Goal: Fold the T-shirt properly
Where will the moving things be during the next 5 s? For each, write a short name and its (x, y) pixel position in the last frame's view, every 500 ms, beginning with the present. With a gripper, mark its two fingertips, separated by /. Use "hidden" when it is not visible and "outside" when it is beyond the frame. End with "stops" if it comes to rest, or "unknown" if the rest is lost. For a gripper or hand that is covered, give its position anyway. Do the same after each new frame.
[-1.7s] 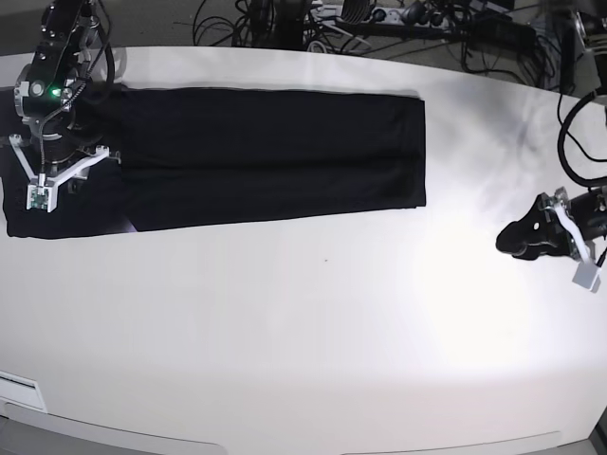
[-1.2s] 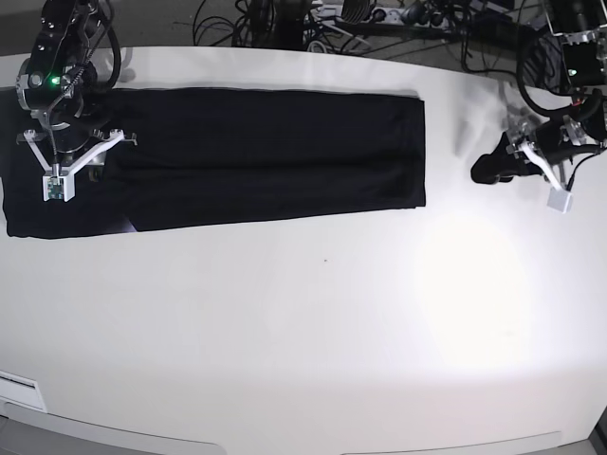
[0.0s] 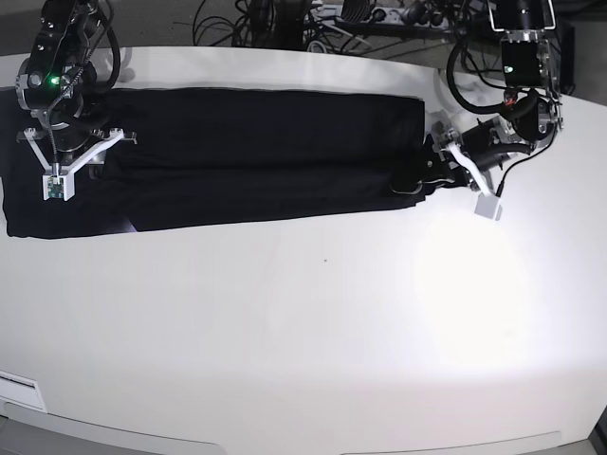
black T-shirt with sun print: (203, 159) (202, 157) (263, 166) (282, 171) (270, 173) (247, 175) (228, 177) stops
robot's left gripper: (392, 176)/(378, 175) (388, 174)/(385, 174) (486, 213)/(483, 213) (483, 218)/(481, 217) (458, 216)/(456, 214) (384, 217)/(383, 215) (328, 220)/(327, 219) (317, 229)/(316, 228) (303, 233)/(293, 224) (300, 235)/(297, 232) (278, 222)/(278, 222)
robot's right gripper: (103, 182)/(83, 181) (115, 183)/(96, 183) (139, 192)/(121, 198) (127, 193)/(126, 194) (144, 173)/(142, 174) (144, 172)/(143, 173) (145, 172)/(144, 172) (149, 170)/(147, 170) (150, 168)/(149, 169) (157, 164)/(154, 165) (157, 165)/(154, 165)

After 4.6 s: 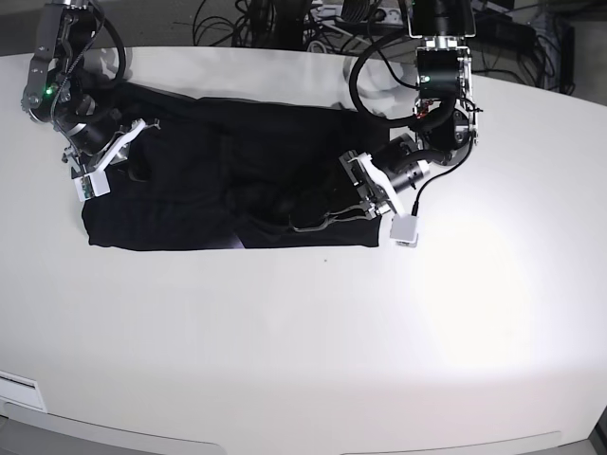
black T-shirt with sun print: (230, 174) (230, 174) (230, 174) (230, 174) (230, 174) (230, 174) (230, 174) (230, 174) (228, 177) (237, 186) (242, 193)
robot's left gripper: (296, 229)/(296, 229) (262, 220)/(261, 219) (227, 201)/(217, 185) (224, 197)/(224, 197) (326, 218)/(325, 217) (340, 198)/(339, 198) (259, 142)/(259, 141) (288, 198)/(287, 197) (299, 202)/(299, 201) (327, 205)/(326, 204) (333, 207)/(332, 206)
robot's right gripper: (157, 165)/(154, 165) (157, 165)/(155, 165) (157, 165)/(155, 165) (157, 165)/(155, 165) (157, 164)/(155, 165) (157, 164)/(155, 165) (157, 164)/(155, 165) (157, 164)/(155, 165) (157, 164)/(155, 165) (125, 193)/(85, 199) (127, 208)/(95, 205)

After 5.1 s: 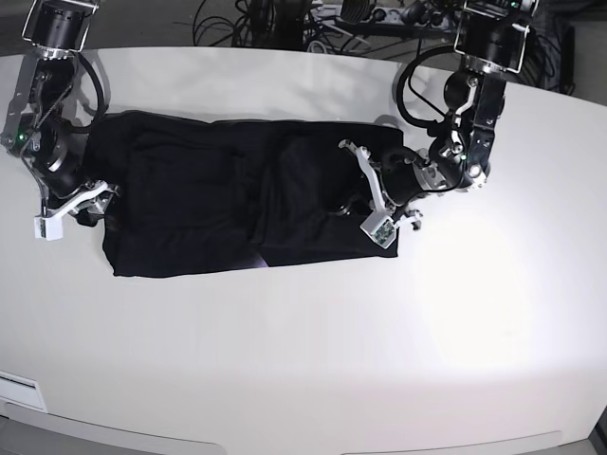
black T-shirt with sun print: (243, 194) (244, 194) (245, 192) (205, 204) (183, 218) (202, 223) (222, 227) (235, 230) (253, 235) stops
robot's left gripper: (333, 206)/(332, 206) (333, 206)/(332, 206) (331, 205)/(330, 204) (338, 223)/(327, 211) (367, 238)/(354, 227) (361, 212)/(349, 202) (359, 211)/(347, 201) (359, 210)/(347, 200) (356, 206)/(344, 196) stops
robot's right gripper: (142, 211)/(112, 208) (167, 200)/(144, 203) (159, 195)/(156, 196) (121, 208)/(118, 208) (90, 236)/(86, 237) (153, 257)/(149, 259) (210, 255)/(206, 257) (223, 263)/(219, 265) (255, 261)/(250, 263) (287, 264)/(255, 282) (263, 301)/(261, 303)

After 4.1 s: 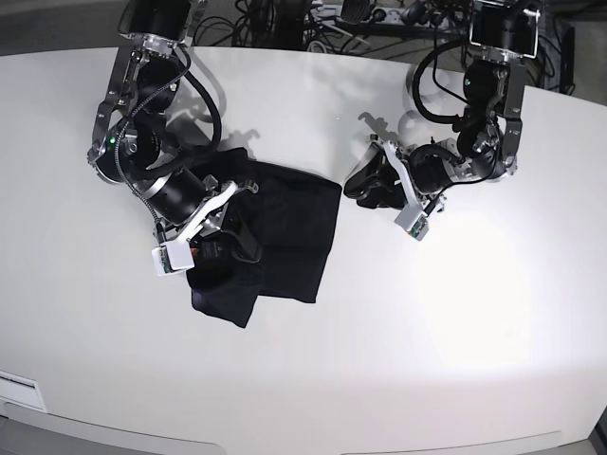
black T-shirt with sun print: (258, 236) (258, 234) (257, 232) (257, 230) (257, 230) (257, 231) (259, 233) (262, 236) (262, 235) (263, 234) (267, 245)
robot's left gripper: (356, 206)/(344, 195) (356, 206)/(344, 195) (356, 206)/(344, 195) (355, 206)/(343, 196) (355, 206)/(343, 195) (355, 205)/(343, 195) (354, 204)/(342, 194) (348, 197)/(339, 187) (316, 211)/(315, 211) (291, 174)/(291, 174) (314, 224)/(314, 223)
robot's right gripper: (262, 257)/(258, 259) (295, 276)/(266, 296) (229, 301)/(228, 302) (206, 222)/(204, 223) (182, 278)/(180, 278) (171, 223)/(170, 223) (287, 223)/(285, 224) (335, 288)/(334, 290) (242, 340)/(240, 341) (199, 314)/(198, 315) (206, 228)/(205, 229)

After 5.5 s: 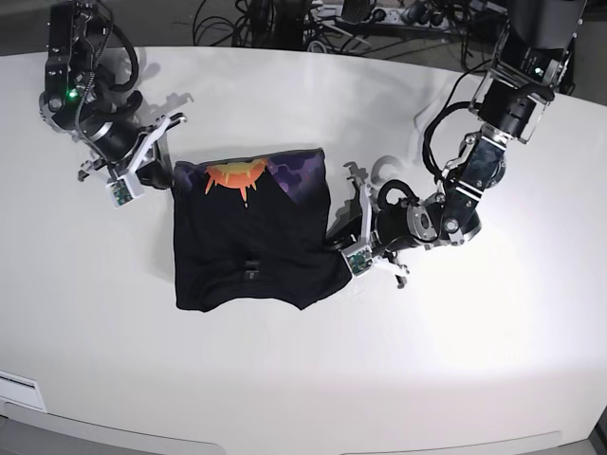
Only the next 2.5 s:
robot's left gripper: (326, 249)/(325, 248) (319, 287)/(319, 286) (333, 247)/(333, 246) (397, 137)/(396, 137) (415, 29)/(415, 28) (443, 13)/(443, 13)
robot's right gripper: (172, 187)/(171, 188) (175, 189)/(174, 189) (128, 202)/(126, 203) (112, 103)/(110, 104) (124, 11)/(123, 11) outside

